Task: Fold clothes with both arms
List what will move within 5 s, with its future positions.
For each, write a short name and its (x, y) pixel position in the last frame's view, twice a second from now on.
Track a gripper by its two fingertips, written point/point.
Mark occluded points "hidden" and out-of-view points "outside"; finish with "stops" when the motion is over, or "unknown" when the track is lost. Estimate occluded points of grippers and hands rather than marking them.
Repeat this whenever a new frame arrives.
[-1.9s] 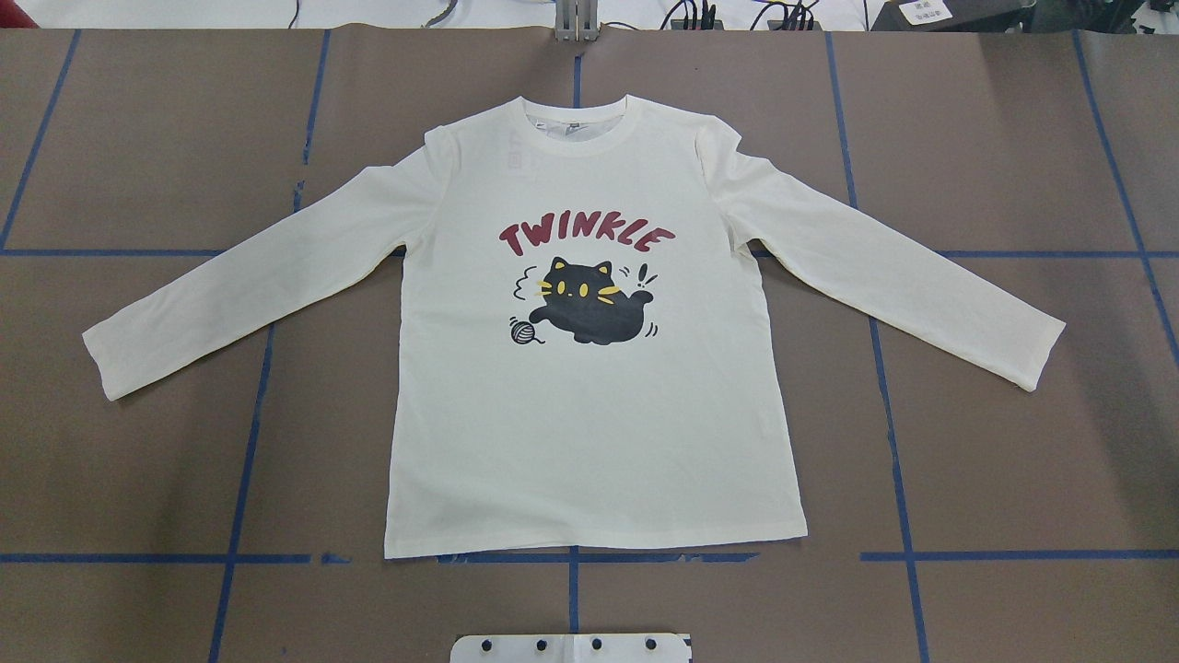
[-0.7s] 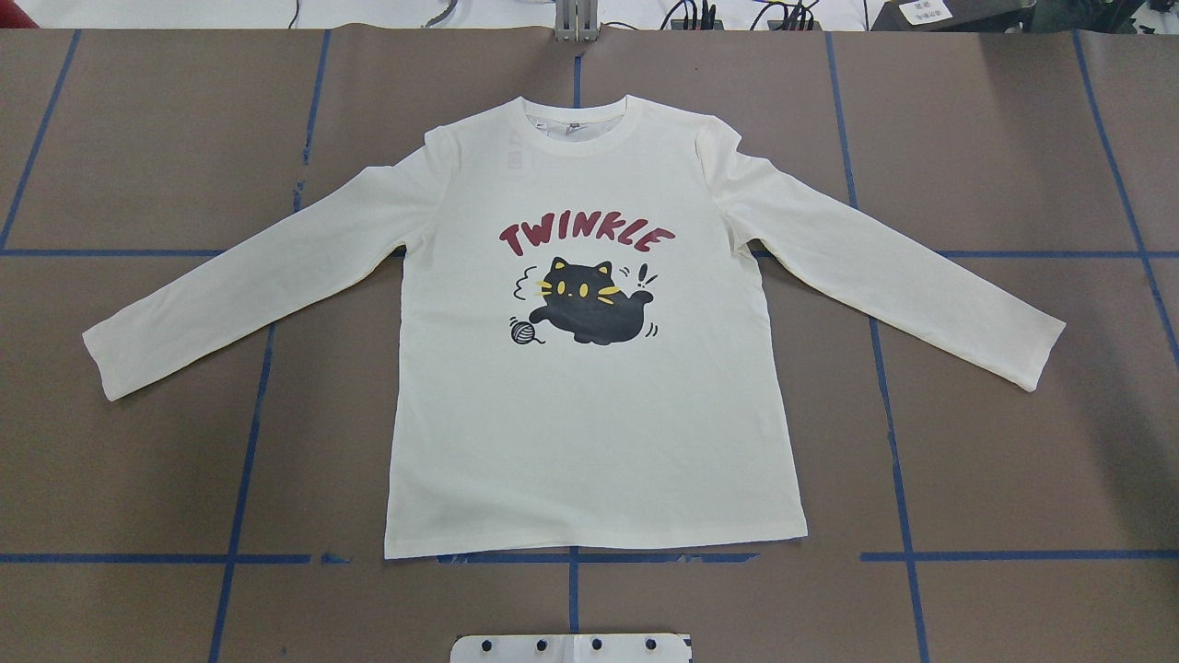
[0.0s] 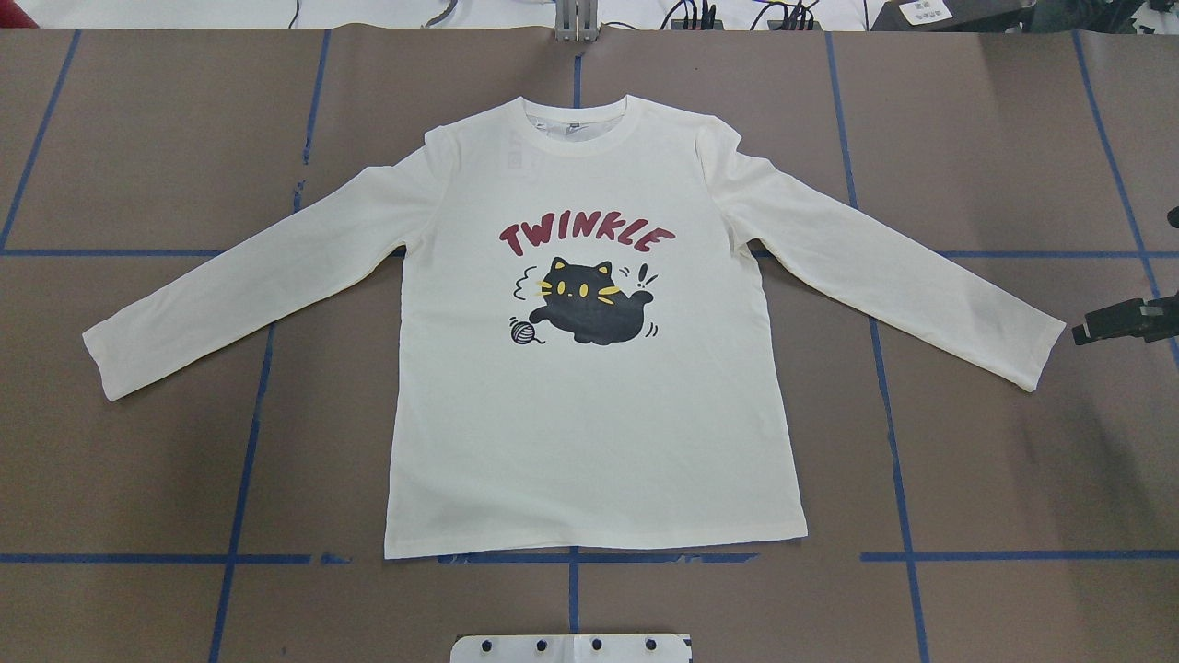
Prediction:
white long-sleeve cat shirt: (582, 320) (582, 320) (582, 320) (582, 320) (582, 320) (583, 320) (583, 320) (577, 320) (571, 319) (557, 319) (547, 320)
robot's right gripper: (1079, 335)/(1144, 332) (1037, 333)/(1099, 330) (1020, 344)/(1081, 341) (1022, 354)/(1084, 350) (1022, 360)/(1084, 356) (1025, 360)/(1073, 357) (1029, 354)/(1049, 353) (1023, 340)/(1024, 340) (949, 290)/(950, 290) (766, 167)/(767, 168) (571, 84)/(572, 85)

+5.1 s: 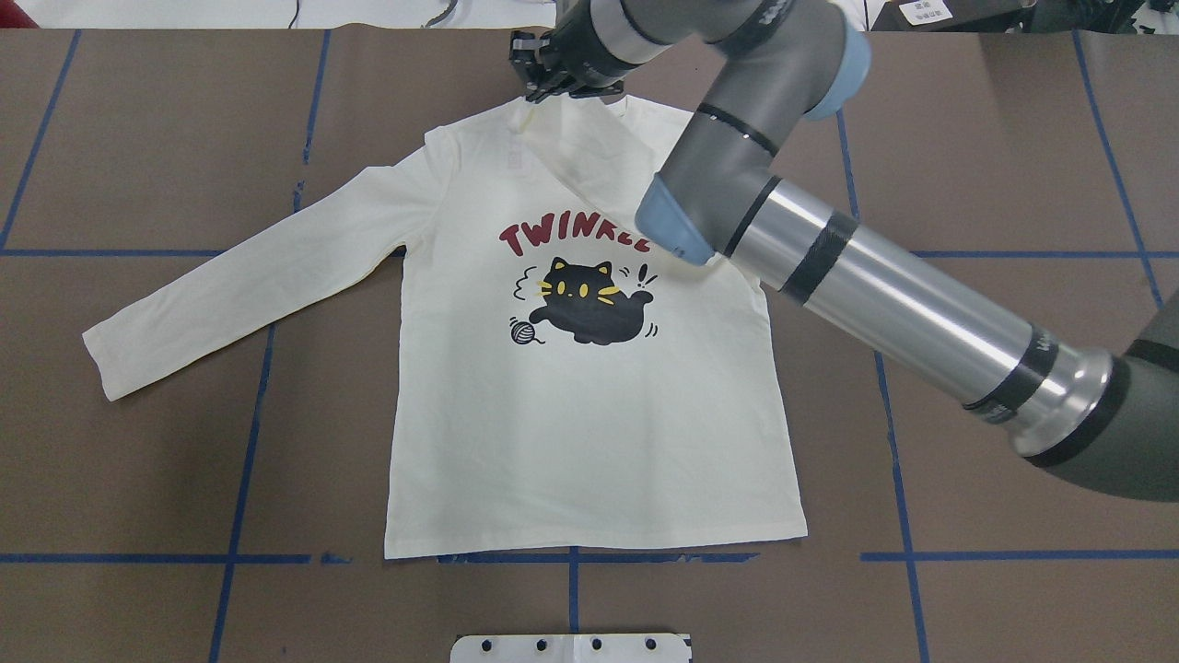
robot's left gripper: outside outside outside outside outside outside/(15, 239) (38, 346)/(104, 322) (47, 359)/(114, 334) (70, 353)/(134, 331) (59, 357)/(122, 339) (58, 359)/(121, 342)
robot's right gripper: (536, 95)/(537, 95) (466, 167)/(467, 167) (405, 182)/(413, 184) (345, 196)/(394, 203) (359, 194)/(436, 210) (493, 172)/(570, 185) (730, 203)/(806, 199) (842, 230)/(917, 220) (863, 233)/(938, 224) stops

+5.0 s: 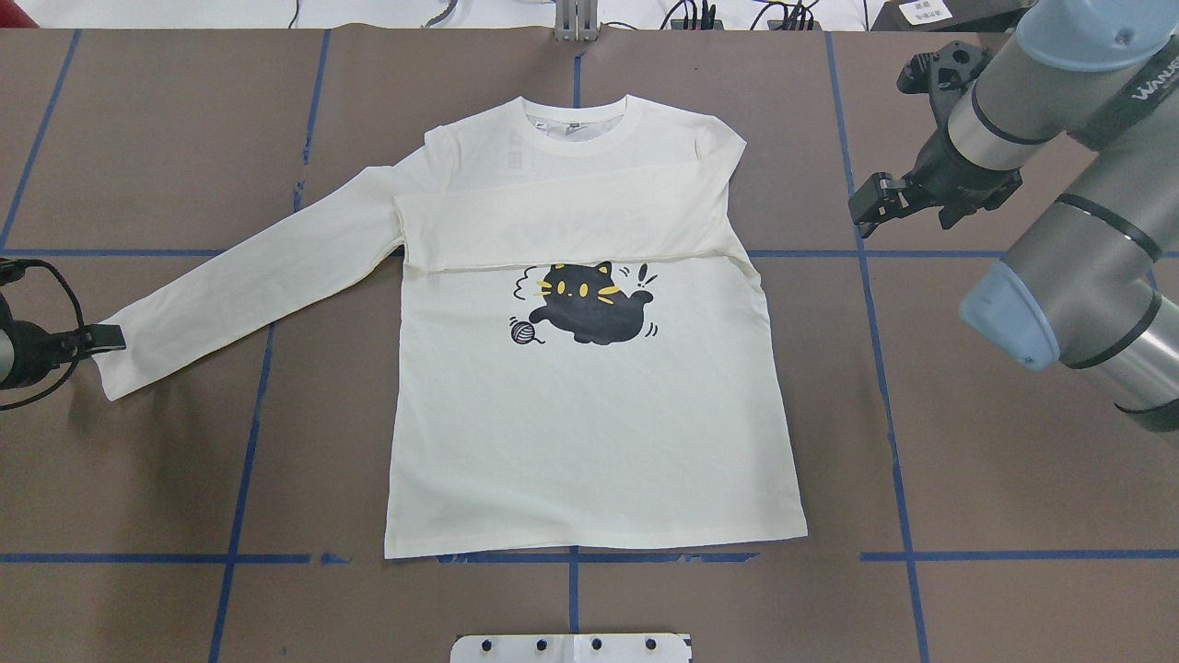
robot's left gripper: (58, 359)/(120, 342) (63, 359)/(124, 343) (73, 358)/(121, 345) (93, 353)/(108, 349) (98, 351)/(108, 349) (76, 357)/(124, 344) (66, 364)/(134, 347) (70, 367)/(137, 350) (91, 363)/(127, 354) (112, 358)/(119, 357) (133, 340)/(136, 340)

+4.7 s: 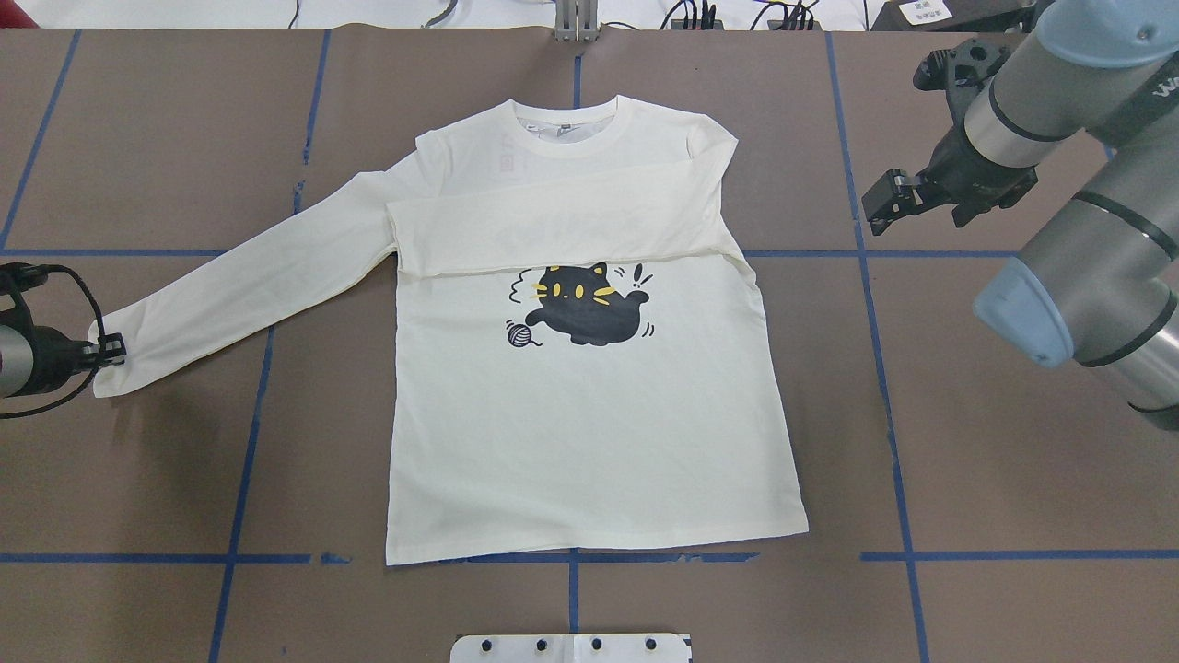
white long-sleeve cat shirt: (542, 326) (552, 325) (566, 326) (579, 329) stops
robot's left gripper: (118, 354)/(120, 353) (167, 319)/(169, 319) (336, 227)/(338, 227) (507, 139)/(510, 138) (639, 107)/(641, 106) (692, 156)/(694, 155) (695, 202)/(739, 185) (630, 218)/(696, 204) (484, 257)/(553, 259) (336, 290)/(409, 305) (323, 293)/(397, 309)
robot's right gripper: (876, 228)/(952, 220) (900, 246)/(977, 238) (946, 273)/(1024, 266) (991, 289)/(1066, 284) (1000, 289)/(1075, 285) (999, 288)/(1075, 285) (995, 284)/(1070, 282) (972, 290)/(1047, 291) (872, 362)/(948, 369) (780, 466)/(852, 476) (766, 509)/(835, 515)

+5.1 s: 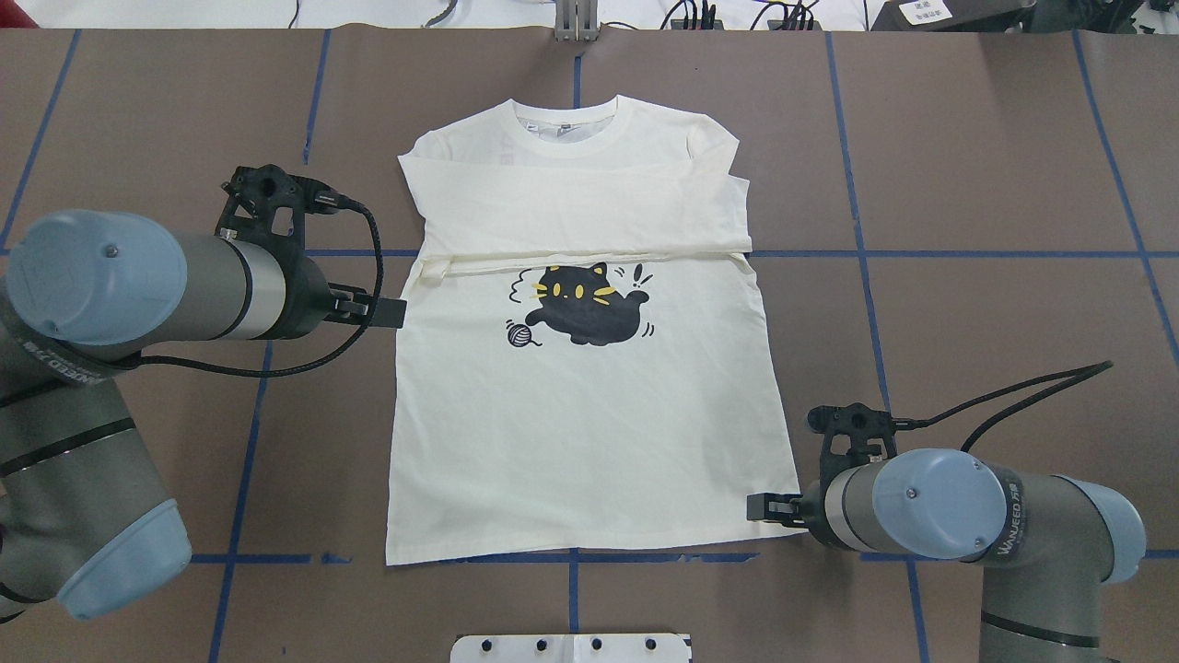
robot's left gripper: (322, 293)/(397, 309) (322, 295)/(396, 311) (321, 296)/(395, 312) (337, 378)/(409, 368) (356, 510)/(425, 490) (358, 557)/(422, 541) (361, 562)/(420, 548) (373, 560)/(413, 550) (406, 553)/(408, 552) (403, 541)/(404, 540) (373, 564)/(374, 564)
robot's right gripper: (763, 511)/(831, 517) (768, 514)/(815, 518) (789, 513)/(791, 514) (784, 506)/(786, 506) (780, 503)/(782, 503) (778, 499)/(780, 500) (780, 495)/(781, 495) (780, 494)/(782, 494) (782, 493)/(784, 493) (783, 493)/(785, 494) (797, 528)/(799, 528)

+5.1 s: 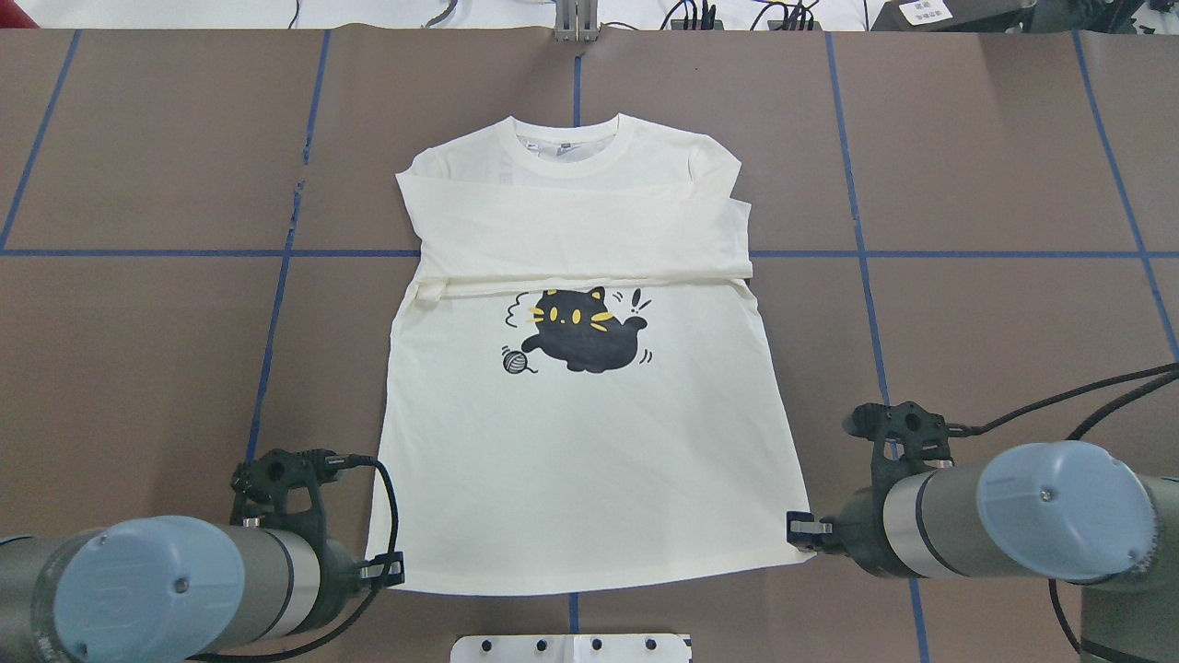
white long-sleeve cat shirt: (582, 363) (595, 430) (595, 438) (590, 352) (591, 337) (588, 317) stops
robot's left gripper: (374, 581)/(375, 581) (369, 661)/(371, 661) (373, 618)/(375, 618) (354, 481)/(356, 481) (364, 353)/(365, 353) (363, 271)/(365, 271) (382, 246)/(383, 246) (398, 225)/(400, 225) (410, 212)/(411, 212) (408, 213)/(409, 212) (398, 209)/(426, 202)
robot's right gripper: (803, 546)/(806, 546) (831, 640)/(833, 640) (810, 565)/(812, 565) (808, 408)/(810, 409) (801, 289)/(803, 289) (784, 226)/(786, 227) (774, 199)/(776, 200) (760, 190)/(762, 191) (756, 192)/(757, 193) (758, 193)/(759, 194) (734, 191)/(777, 211)

